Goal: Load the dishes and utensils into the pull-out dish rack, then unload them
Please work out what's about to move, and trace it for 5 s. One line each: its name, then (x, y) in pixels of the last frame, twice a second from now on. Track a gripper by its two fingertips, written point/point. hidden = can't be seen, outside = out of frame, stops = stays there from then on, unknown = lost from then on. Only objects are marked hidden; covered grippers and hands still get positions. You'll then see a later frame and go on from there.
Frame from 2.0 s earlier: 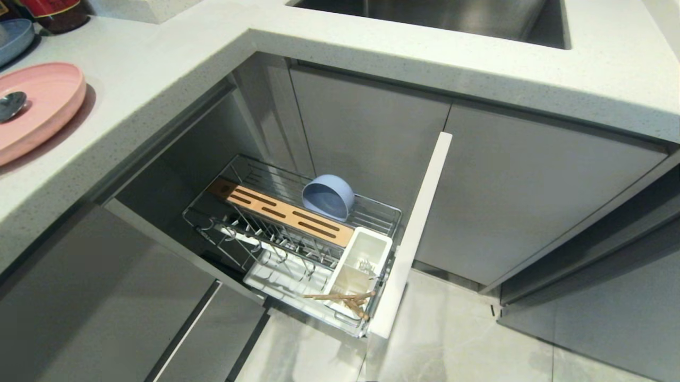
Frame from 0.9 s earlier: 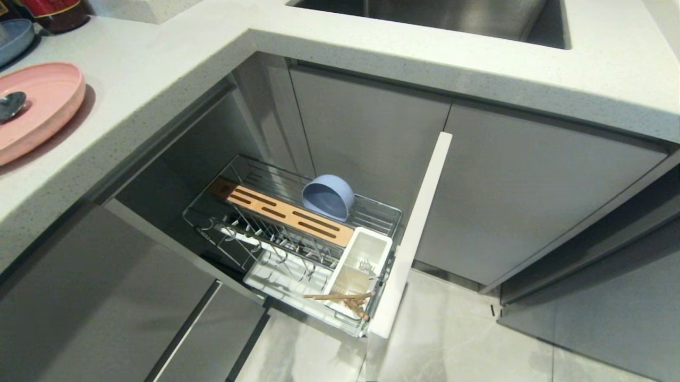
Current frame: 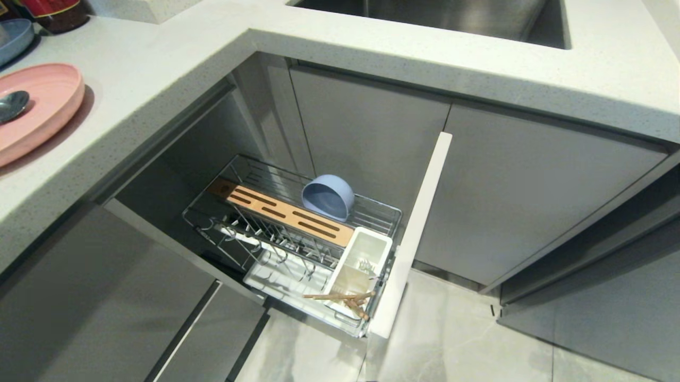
metal spoon: (11, 106) (6, 91) hidden (74, 52) (165, 166) (227, 201) (288, 237) (338, 265) hidden hidden hidden
robot's left gripper: outside outside outside (71, 64)/(71, 62) (205, 161)/(206, 160) (277, 225)/(279, 225) (318, 258)/(319, 258) (337, 274)/(338, 274) (351, 273)/(352, 274) (354, 271)/(355, 271) (358, 271)/(359, 272)

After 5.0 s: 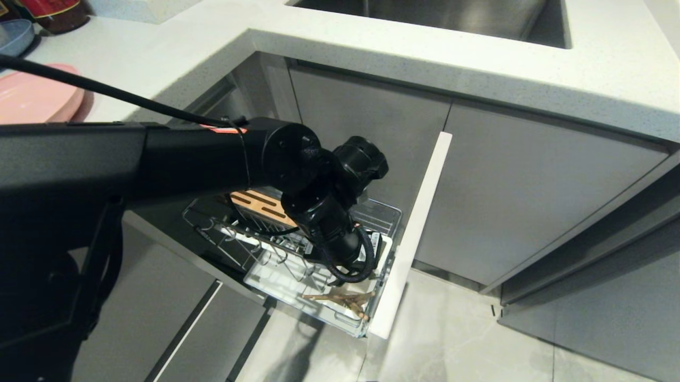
robot's left gripper: (358, 271)/(359, 272) (358, 270)/(360, 270) (360, 269)/(362, 270) (359, 269)/(361, 269) (359, 268)/(360, 268) (346, 266)/(374, 269) (336, 257)/(380, 262) (316, 220)/(340, 221) (274, 156)/(276, 156) (101, 64)/(103, 64) outside

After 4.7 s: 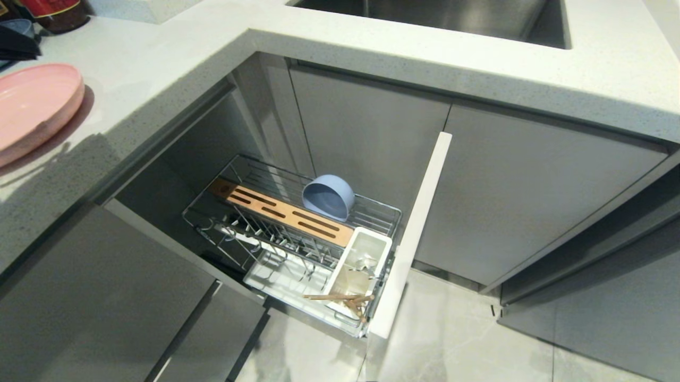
pink plate: (30, 111) (30, 111) (30, 111) (30, 111) (30, 111) (30, 111) (30, 111) (28, 110) (17, 106) (2, 101) hidden
robot's left gripper: (36, 51)/(37, 51) outside (39, 88)/(50, 87) (11, 94)/(85, 88) outside/(79, 90) outside/(100, 98) (16, 110)/(114, 104) (44, 110)/(97, 107) (67, 106)/(72, 106) (15, 72)/(20, 71) outside

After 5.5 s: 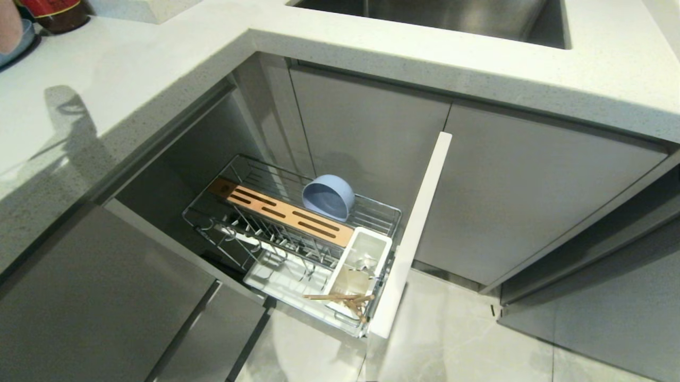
pink plate: (5, 23) (129, 27) (243, 79) (271, 143) (273, 177) (278, 207) (294, 220) (294, 221) (286, 223) (280, 226) (276, 227)
robot's left gripper: outside outside outside (245, 97)/(246, 94) (236, 143)/(237, 141) (259, 155)/(260, 153) (277, 170)/(277, 168) (271, 175)/(271, 173) (263, 182)/(264, 180) (260, 191)/(260, 189) (260, 198)/(260, 196)

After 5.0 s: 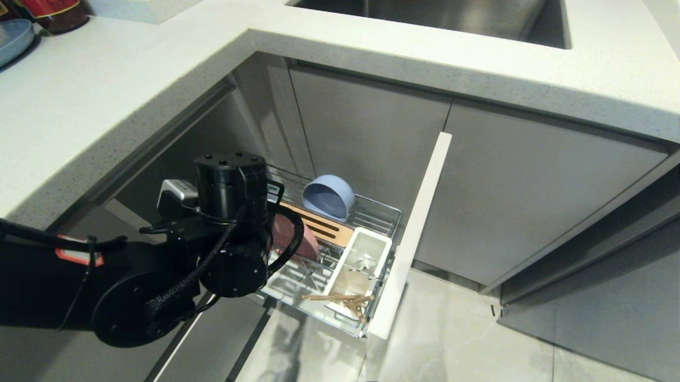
robot's left gripper: (260, 198)/(260, 196) (255, 207)/(264, 187) (245, 219)/(266, 178) (227, 197)/(249, 153) (150, 63)/(151, 62) outside outside outside outside outside outside

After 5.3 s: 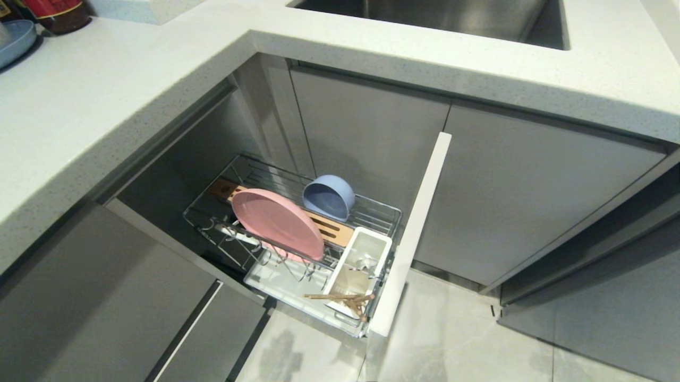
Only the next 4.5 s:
robot's left gripper: outside outside outside outside outside outside (225, 131)/(227, 130) (267, 184)/(275, 180) (263, 218)/(305, 200) (267, 221)/(315, 197)

